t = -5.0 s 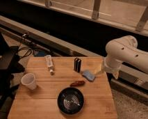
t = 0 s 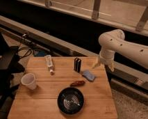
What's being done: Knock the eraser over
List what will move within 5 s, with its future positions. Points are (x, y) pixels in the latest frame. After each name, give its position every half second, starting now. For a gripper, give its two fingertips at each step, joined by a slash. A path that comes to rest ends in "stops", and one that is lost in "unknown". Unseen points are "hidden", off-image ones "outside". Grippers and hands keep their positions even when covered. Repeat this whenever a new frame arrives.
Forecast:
robot's right gripper: (94, 69)/(112, 71) (94, 68)/(112, 70) (94, 68)/(112, 69) (94, 67)/(112, 69) (89, 67)/(106, 69) (87, 69)/(101, 71) (86, 67)/(98, 68) (88, 66)/(91, 66) (88, 65)/(90, 65) (86, 64)/(89, 64) (85, 64)/(88, 64)

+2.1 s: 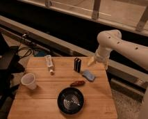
robot's right gripper: (88, 67)/(104, 69) (87, 69)/(100, 70) (86, 67)/(97, 68) (88, 66)/(91, 66) (87, 65)/(90, 65) (86, 64)/(89, 64) (85, 64)/(88, 64) (84, 64)/(86, 64) (82, 64)/(85, 64) (79, 64)/(81, 64) (75, 64)/(77, 64)

